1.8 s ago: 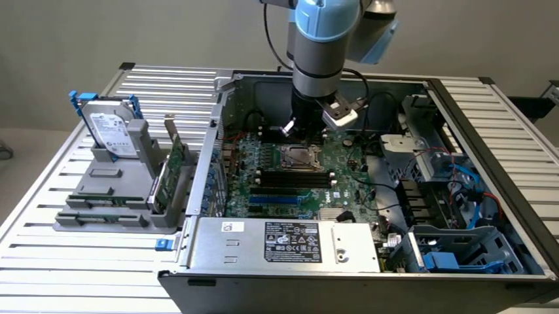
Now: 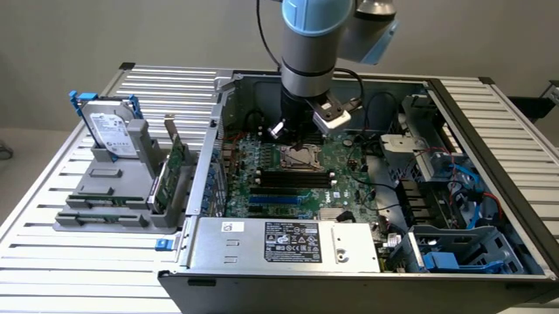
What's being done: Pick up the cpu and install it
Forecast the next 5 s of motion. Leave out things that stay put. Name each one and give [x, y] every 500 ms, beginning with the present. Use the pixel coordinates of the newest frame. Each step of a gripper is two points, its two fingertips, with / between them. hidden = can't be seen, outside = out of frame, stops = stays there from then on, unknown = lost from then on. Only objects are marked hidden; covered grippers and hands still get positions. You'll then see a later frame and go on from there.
gripper: [297, 148]/[297, 148] [296, 148]/[296, 148] [296, 149]/[296, 149] [295, 149]/[295, 149] [293, 151]/[293, 151] [290, 152]/[290, 152] [287, 154]/[287, 154] [285, 157]/[285, 157] [282, 160]/[282, 160] stops

